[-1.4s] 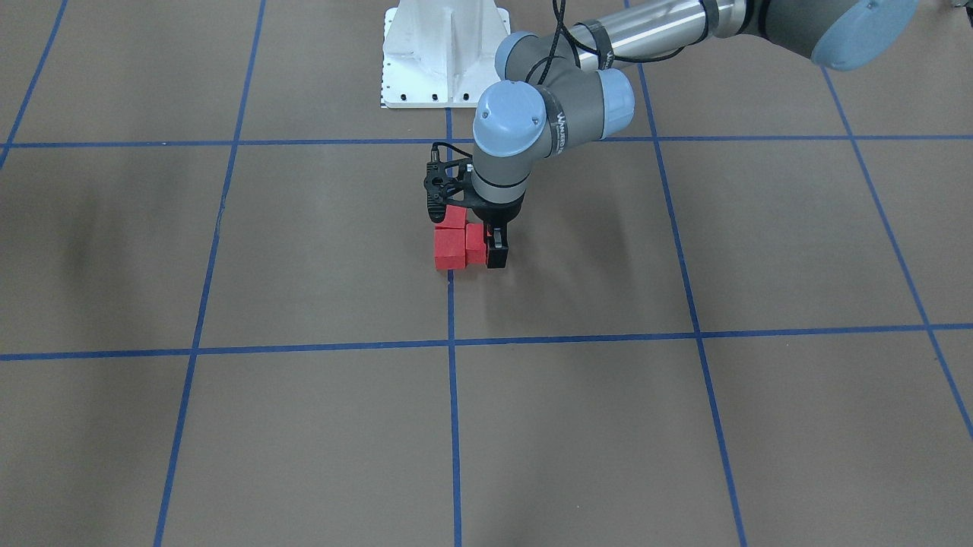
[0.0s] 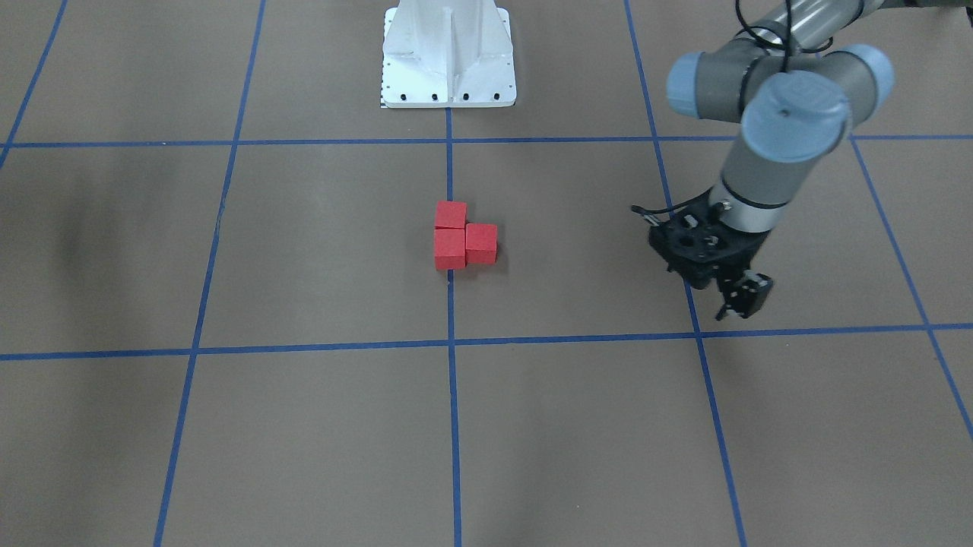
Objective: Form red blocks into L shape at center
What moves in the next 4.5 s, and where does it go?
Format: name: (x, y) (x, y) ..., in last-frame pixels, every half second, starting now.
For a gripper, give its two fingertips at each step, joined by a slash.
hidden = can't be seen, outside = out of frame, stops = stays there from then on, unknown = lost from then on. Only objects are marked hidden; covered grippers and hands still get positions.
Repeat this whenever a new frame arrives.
robot's left gripper: (717, 315)/(674, 271) (919, 279)/(853, 254) outside/(970, 199) outside stops

